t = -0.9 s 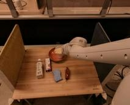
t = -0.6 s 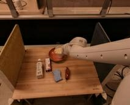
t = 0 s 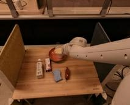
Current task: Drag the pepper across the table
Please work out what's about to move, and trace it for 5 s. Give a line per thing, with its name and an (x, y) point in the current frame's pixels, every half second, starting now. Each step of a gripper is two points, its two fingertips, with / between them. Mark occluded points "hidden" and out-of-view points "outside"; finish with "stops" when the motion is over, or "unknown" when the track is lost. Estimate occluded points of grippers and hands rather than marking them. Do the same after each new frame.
robot's right gripper: (56, 51)/(69, 47) (56, 51)/(69, 47) (56, 51)/(69, 47) (58, 54)/(71, 50) (63, 62)/(76, 58) (64, 65)/(78, 62) (63, 67)/(76, 64) (63, 71)/(75, 69) (64, 72)/(75, 70) (67, 71)/(71, 70) (71, 69)/(72, 69)

